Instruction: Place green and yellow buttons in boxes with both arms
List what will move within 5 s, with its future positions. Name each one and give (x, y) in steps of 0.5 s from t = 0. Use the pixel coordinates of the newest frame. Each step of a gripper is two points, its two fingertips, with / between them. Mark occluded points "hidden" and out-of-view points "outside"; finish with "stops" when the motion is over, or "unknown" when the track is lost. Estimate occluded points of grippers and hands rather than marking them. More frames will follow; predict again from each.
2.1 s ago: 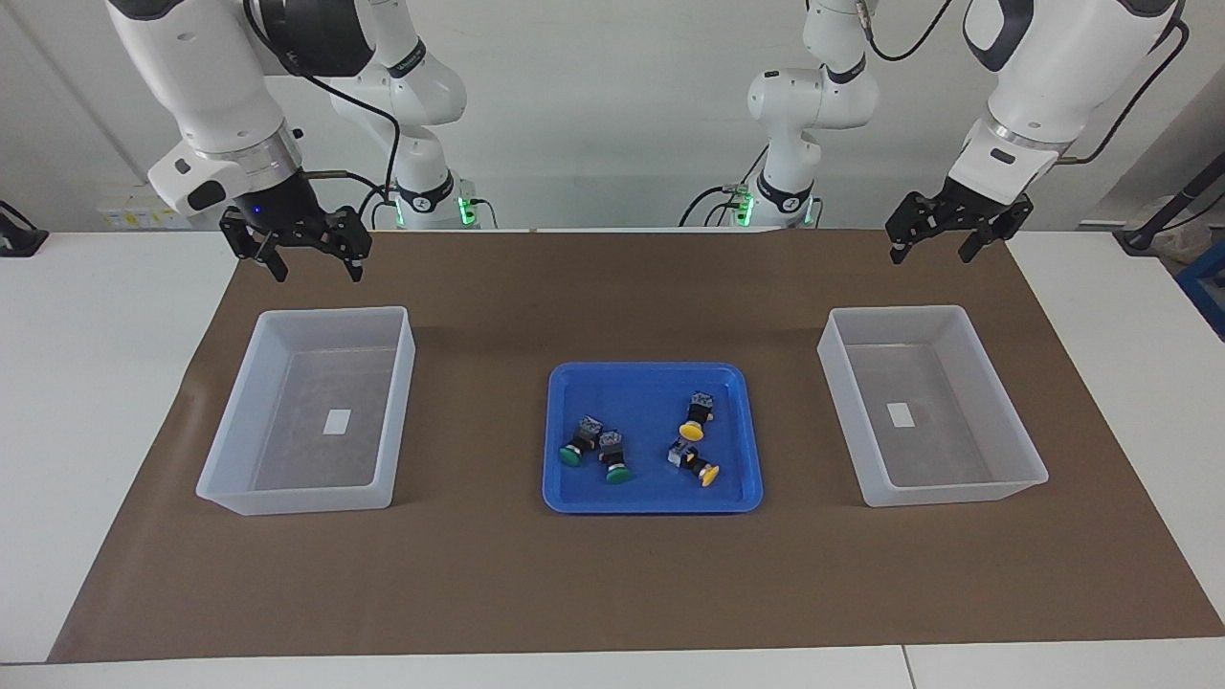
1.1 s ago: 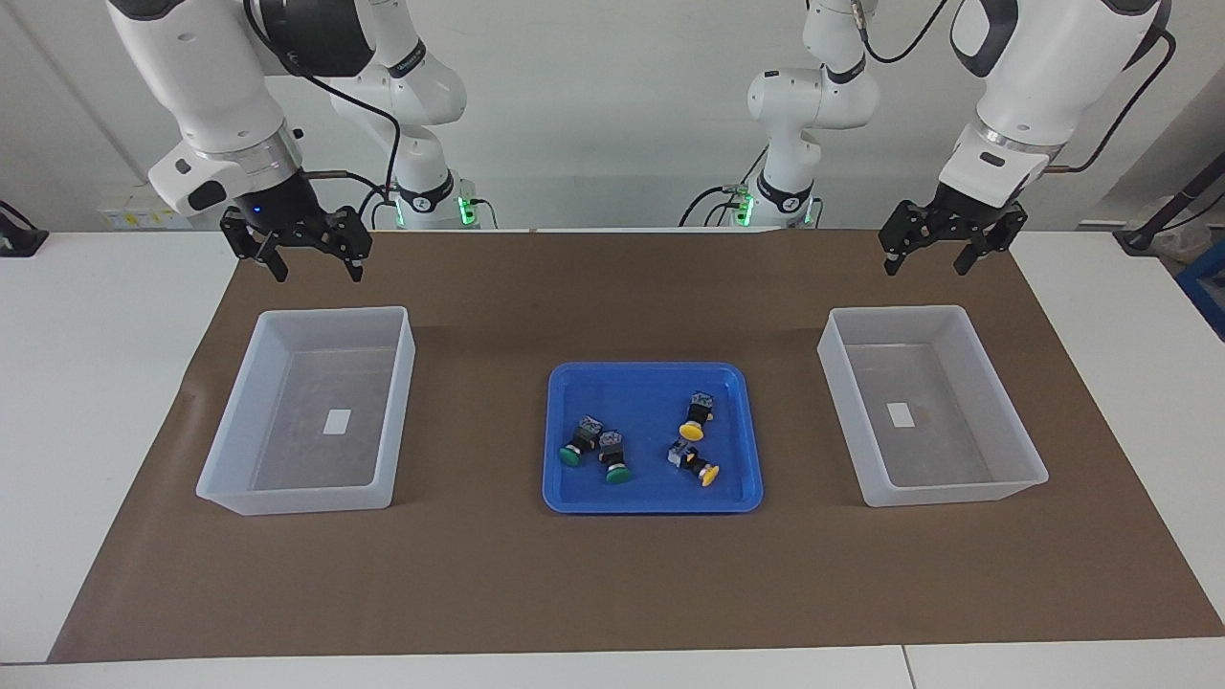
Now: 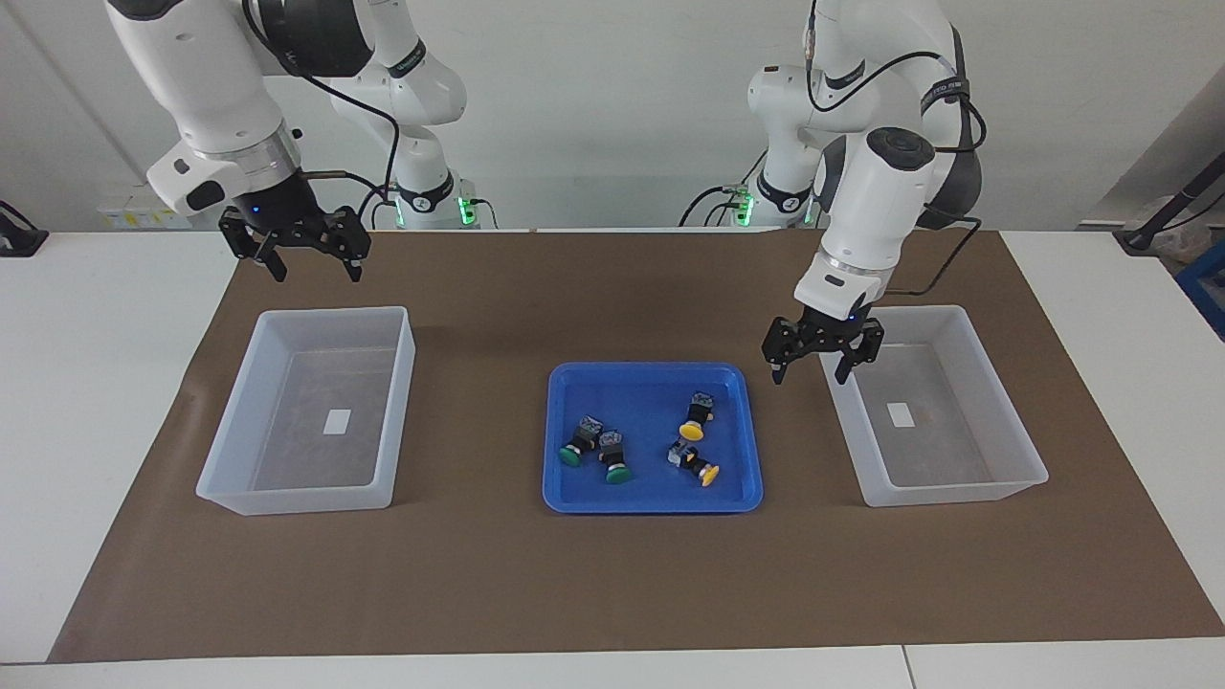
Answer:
green push button: (580, 442) (580, 442) (580, 442) (580, 442) (580, 442) (580, 442) (580, 442) (580, 442) (579, 442) (579, 440) (549, 426)
yellow push button: (697, 415) (697, 415) (697, 415) (697, 415) (697, 415) (697, 416) (697, 417) (704, 425) (732, 438) (796, 424) (899, 387)
robot's left gripper: (782, 380)/(839, 380) (778, 400)/(836, 400) (738, 426)/(793, 428) (690, 418)/(743, 421) (684, 413)/(734, 415) (682, 414)/(714, 415) (687, 416)/(709, 417) (707, 432)/(731, 432) (773, 425)/(799, 423) (853, 382)/(880, 381) (938, 352)/(967, 352)
robot's right gripper: (284, 276)/(354, 276) (322, 284)/(391, 285) (395, 341)/(459, 347) (463, 402)/(519, 415) (528, 407)/(578, 427) (559, 421)/(592, 439) (566, 426)/(596, 447) (565, 429)/(592, 453) (563, 431)/(588, 456) (575, 437)/(587, 449) (535, 423)/(547, 436)

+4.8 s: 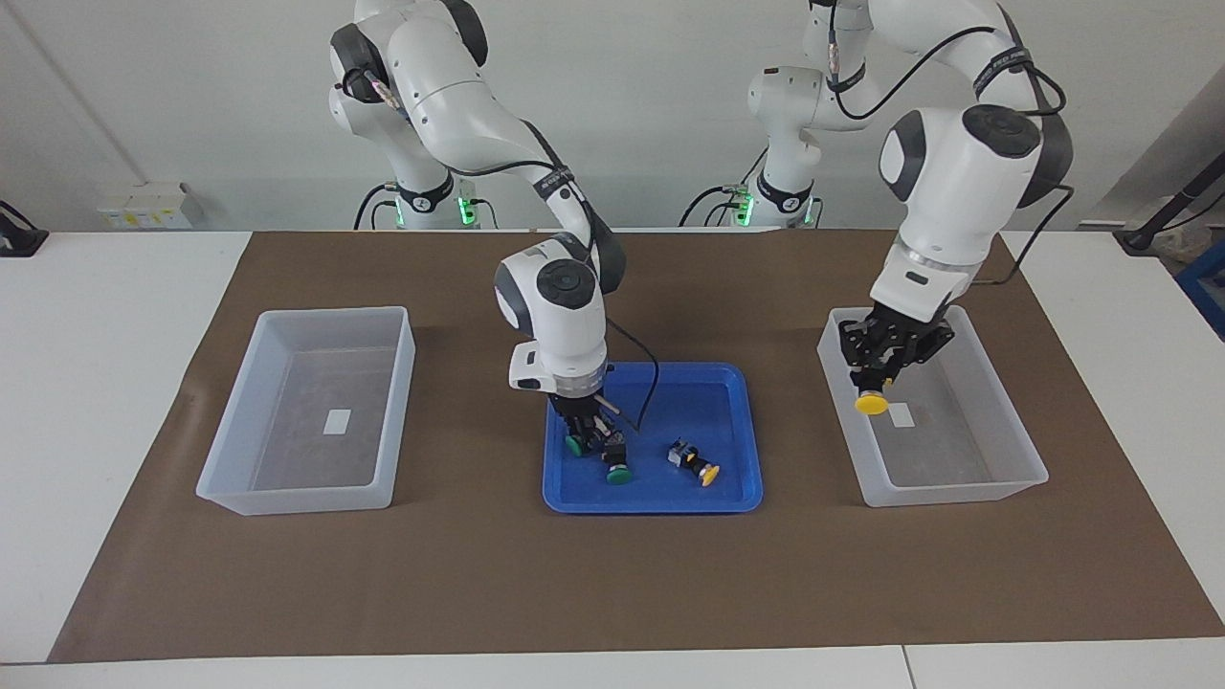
green push button: (582, 436) (472, 402) (401, 408) (330, 415) stops
yellow push button: (873, 389) (960, 383) (939, 391) (918, 400) (891, 414) (879, 421) stops
robot's left gripper: (924, 353)/(952, 352) (946, 376)/(973, 376) (913, 393)/(938, 393) (881, 406)/(904, 406) (870, 410)/(904, 409) (881, 412)/(935, 410) (907, 394)/(932, 393) (809, 391)/(810, 391) (780, 399)/(780, 399) (724, 423)/(743, 422) (697, 447)/(743, 444)
robot's right gripper: (562, 434)/(574, 446) (465, 401)/(479, 413) (341, 410)/(359, 418) (313, 424)/(330, 428) (322, 426)/(343, 432) (302, 412)/(356, 423) (394, 414)/(458, 414) (508, 453)/(568, 446) (572, 461)/(628, 450) (582, 473)/(634, 461) (593, 475)/(627, 467)

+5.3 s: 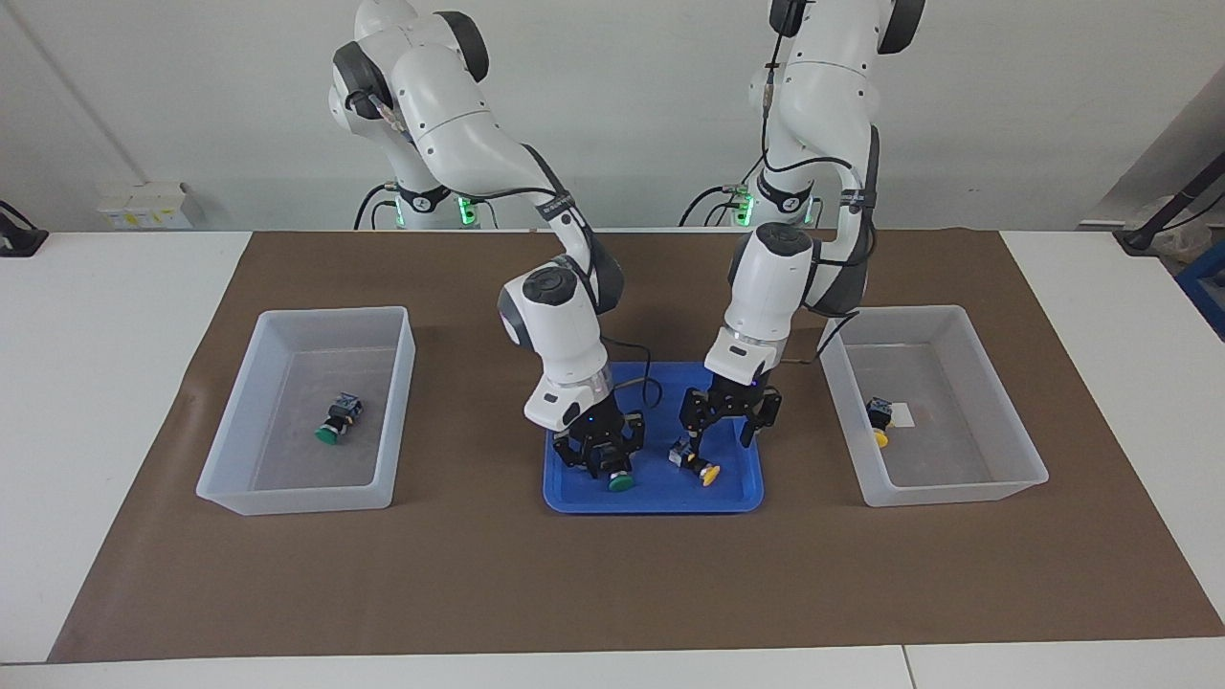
green push button: (616, 465) (543, 442) (416, 415) (324, 412) (299, 422) (307, 429) (311, 432) (319, 440) stops
yellow push button: (693, 463) (693, 463) (693, 463) (695, 462) (697, 462) (699, 468) (746, 486) (816, 472) (860, 423) (905, 392) (953, 382)
robot's left gripper: (700, 454)/(744, 447) (700, 468)/(735, 457) (696, 470)/(729, 459) (689, 470)/(713, 461) (694, 470)/(707, 465) (697, 477)/(711, 472) (748, 495)/(761, 488) (842, 474)/(854, 465) (863, 424)/(881, 418) (882, 385)/(903, 383) (960, 391)/(979, 391)
robot's right gripper: (600, 476)/(622, 471) (554, 443)/(579, 443) (375, 408)/(397, 415) (283, 398)/(301, 407) (295, 428)/(314, 435) (303, 427)/(322, 433) (298, 433)/(322, 432) (310, 450)/(335, 444) (283, 453)/(343, 440) (255, 406)/(319, 405) (202, 324)/(271, 334)

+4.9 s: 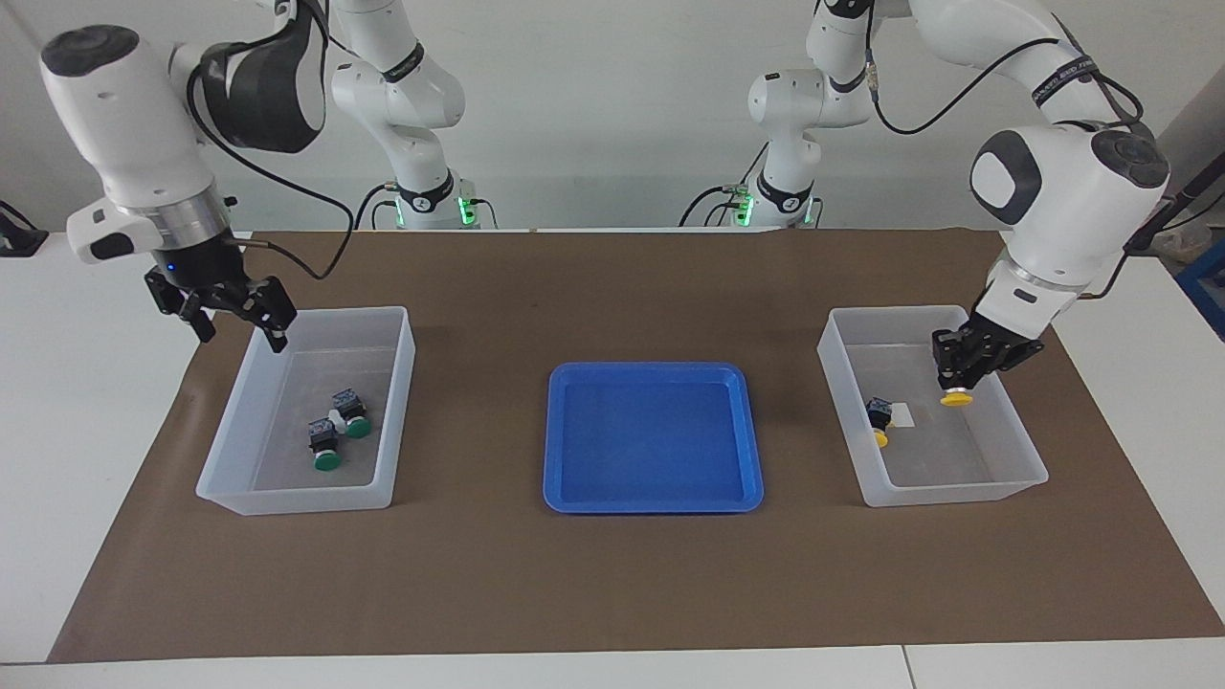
yellow push button: (953, 381) (953, 387) (931, 406) stops
robot's left gripper: (952, 386)/(972, 385) (949, 392)/(966, 391) (921, 415)/(937, 413) (906, 412)/(956, 410) (931, 381)/(986, 378) (917, 299)/(979, 299) (889, 277)/(951, 277) (882, 277)/(944, 278) (880, 281)/(943, 282) (890, 282)/(952, 282) (894, 283)/(955, 282)
robot's right gripper: (210, 337)/(278, 347) (208, 298)/(278, 308) (208, 294)/(278, 304) (223, 287)/(294, 296) (222, 263)/(291, 273) (232, 257)/(300, 267) (237, 249)/(304, 259) stops

